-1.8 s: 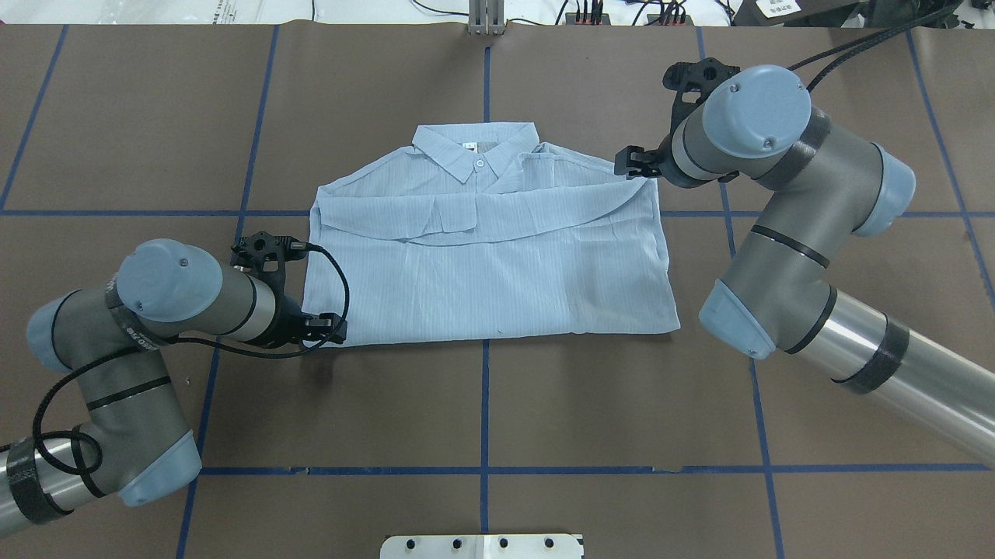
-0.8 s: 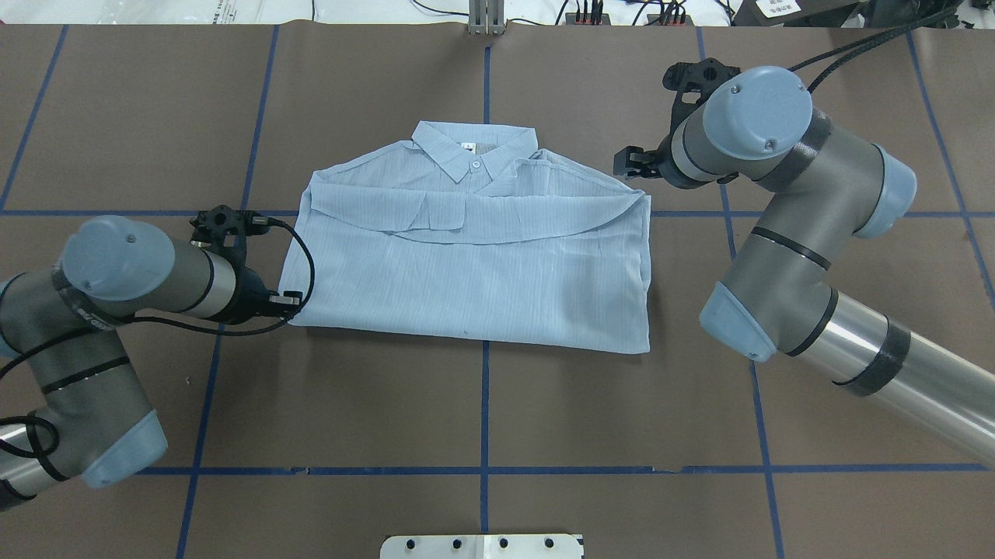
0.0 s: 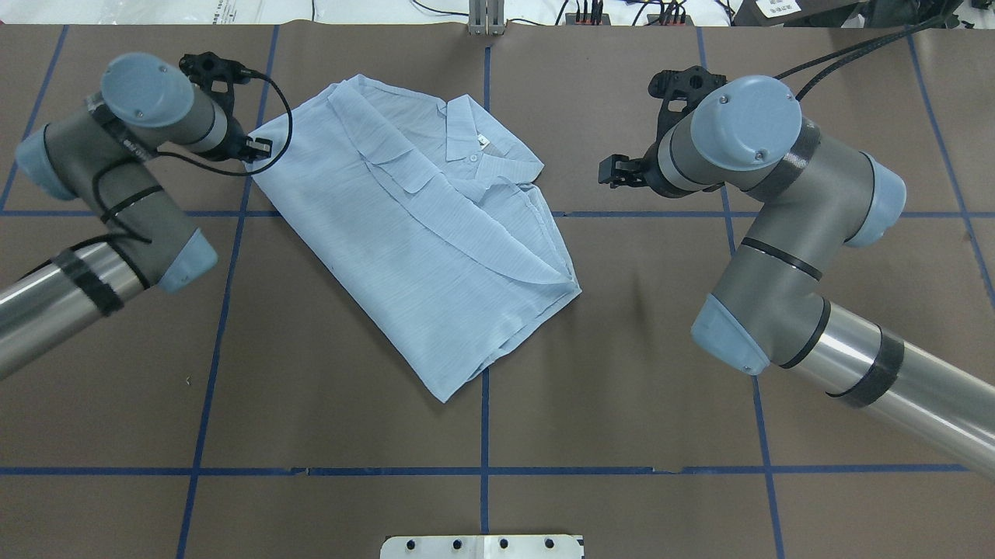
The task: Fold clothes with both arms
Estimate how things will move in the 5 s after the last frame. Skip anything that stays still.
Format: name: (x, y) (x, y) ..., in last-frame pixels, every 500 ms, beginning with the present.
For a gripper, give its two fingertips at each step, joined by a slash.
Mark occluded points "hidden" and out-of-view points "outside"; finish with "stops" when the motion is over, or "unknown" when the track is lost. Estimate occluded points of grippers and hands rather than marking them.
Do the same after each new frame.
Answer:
light blue shirt: (421, 227) (407, 205) (404, 206) (404, 206) (404, 206) (404, 206) (405, 206) (408, 208) (430, 225) (469, 258) (485, 271)
robot's left gripper: (249, 157)/(250, 158) (254, 85)/(258, 86) (194, 94)/(239, 104) (171, 109)/(222, 117) (168, 115)/(219, 123) (167, 118)/(217, 125) stops
robot's right gripper: (615, 182)/(674, 186) (604, 188)/(664, 192) (560, 189)/(619, 197) (501, 178)/(553, 196) (495, 196)/(539, 210) (504, 220)/(536, 228) (509, 224)/(534, 229) (518, 225)/(518, 225) (537, 242)/(537, 242) (578, 310)/(578, 311) (590, 330)/(591, 330)

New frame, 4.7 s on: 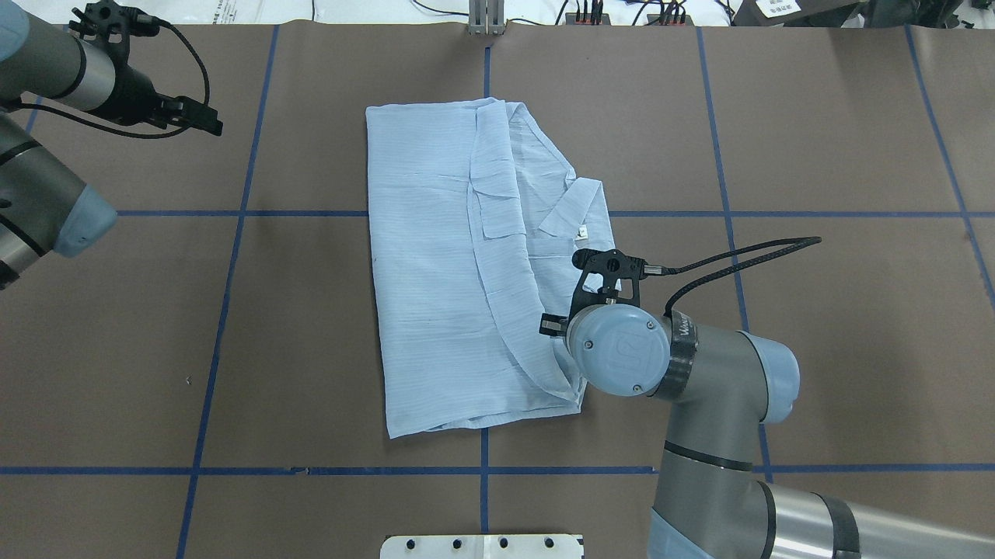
robot's right gripper: (581, 327)/(582, 327) (596, 320)/(599, 320) (554, 277)/(600, 276) (492, 276)/(550, 265) (497, 304)/(551, 283) (502, 318)/(554, 294) (507, 319)/(557, 295) (524, 317)/(572, 289) (588, 293)/(635, 260) (654, 288)/(704, 252) (594, 272)/(647, 243)

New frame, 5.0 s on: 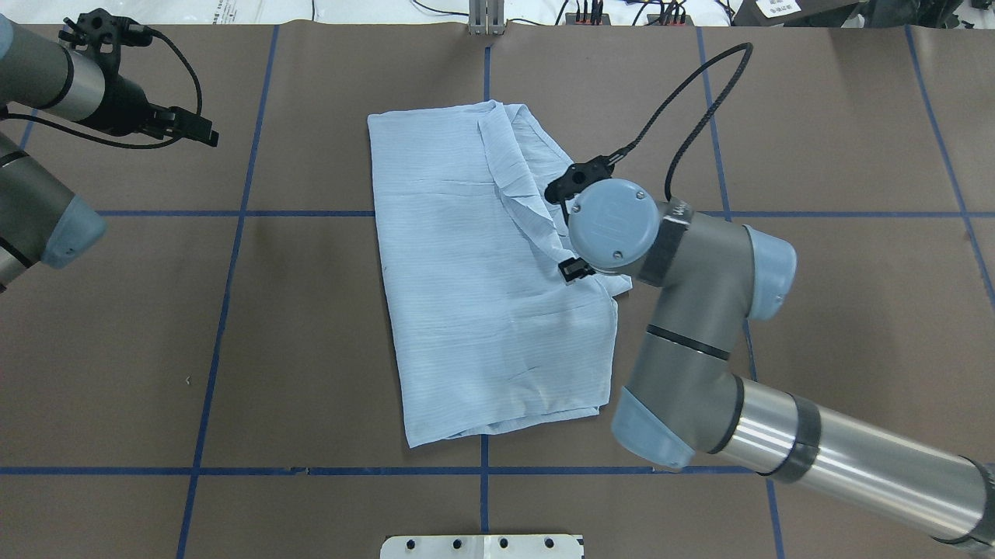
robot's left gripper: (166, 132)/(215, 140) (165, 133)/(215, 140) (165, 133)/(214, 141) (165, 133)/(214, 141) (165, 133)/(215, 140) (172, 134)/(222, 141) (264, 226)/(314, 222) (345, 361)/(403, 350) (371, 414)/(430, 401) (391, 419)/(436, 409) (397, 423)/(435, 416)
robot's right gripper: (590, 271)/(643, 242) (539, 256)/(590, 229) (543, 271)/(591, 242) (561, 273)/(606, 240) (628, 233)/(671, 195) (645, 217)/(697, 186) (611, 228)/(669, 217) (601, 249)/(661, 244) stops

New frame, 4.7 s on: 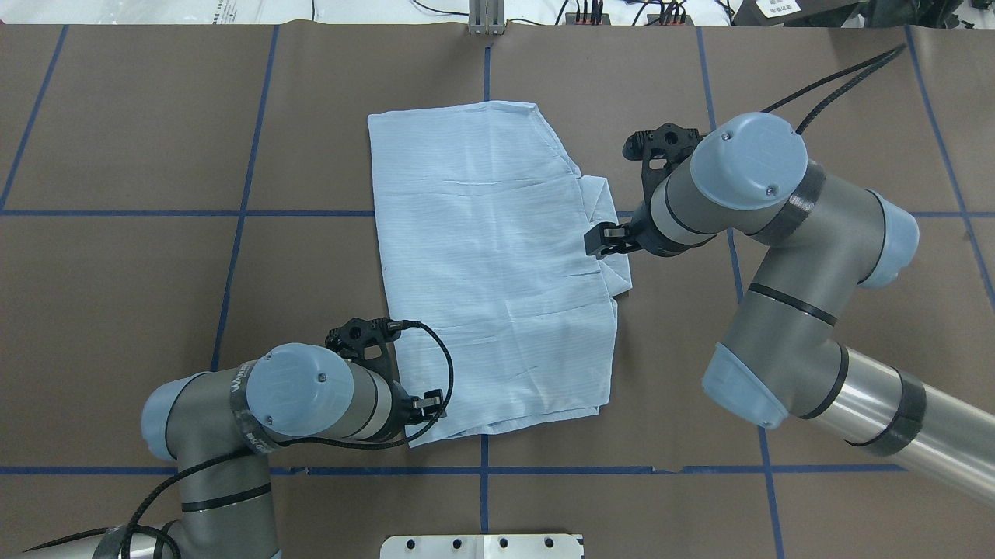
robot's left gripper: (395, 421)/(434, 413) (401, 427)/(435, 420) (418, 426)/(426, 424) stops
robot's right gripper: (599, 253)/(659, 248) (599, 253)/(659, 248) (599, 254)/(659, 249) (583, 279)/(645, 288) (548, 366)/(604, 397) (546, 384)/(592, 420) (547, 382)/(589, 417) (544, 383)/(584, 417) (545, 390)/(585, 422) stops

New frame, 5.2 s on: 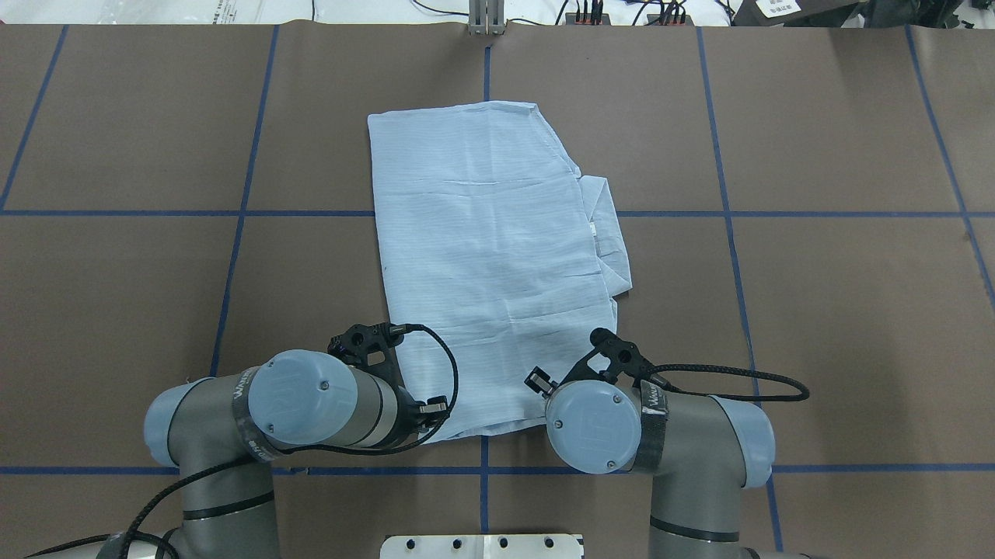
light blue shirt: (493, 273) (493, 273) (493, 275) (495, 288) (497, 301) (499, 310) (498, 293) (497, 279) (496, 269) (492, 260) (491, 257)
robot's left gripper: (423, 423)/(423, 423) (423, 423)/(423, 423) (425, 424)/(426, 424) (436, 436)/(436, 435) (421, 458)/(422, 458) (401, 382)/(402, 382) (395, 291)/(395, 291) (399, 234)/(400, 234) (405, 196)/(406, 196) (398, 182)/(400, 182) (362, 174)/(407, 171)
robot's right gripper: (551, 391)/(585, 419) (564, 404)/(565, 405) (559, 401)/(560, 401) (560, 421)/(561, 422) (562, 459)/(564, 460) (555, 396)/(557, 397) (548, 313)/(549, 314) (535, 250)/(536, 250) (530, 211)/(531, 211) (529, 198)/(530, 199) (514, 174)/(552, 189)

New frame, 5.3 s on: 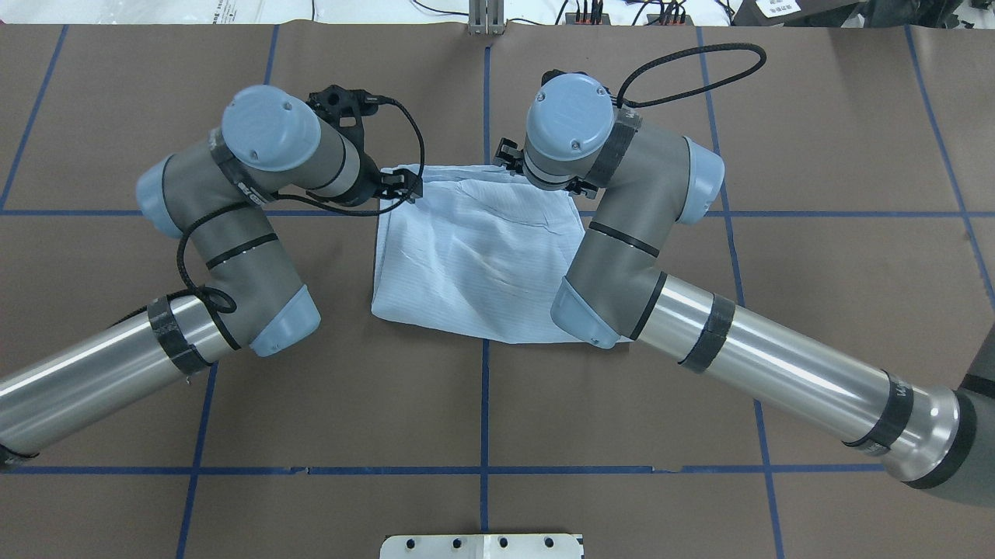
robot's left gripper: (358, 199)/(412, 198) (394, 223)/(446, 224) (374, 177)/(425, 176) (360, 150)/(412, 150) (334, 154)/(390, 157) (266, 179)/(329, 188) (201, 172)/(264, 191) outside/(52, 174) outside outside outside
robot's right gripper: (516, 171)/(570, 190) (528, 176)/(582, 193) (533, 178)/(587, 195) (538, 182)/(593, 197) (564, 176)/(620, 186) (637, 161)/(696, 162) (699, 182)/(760, 183) (819, 205)/(881, 197) (993, 229)/outside outside outside

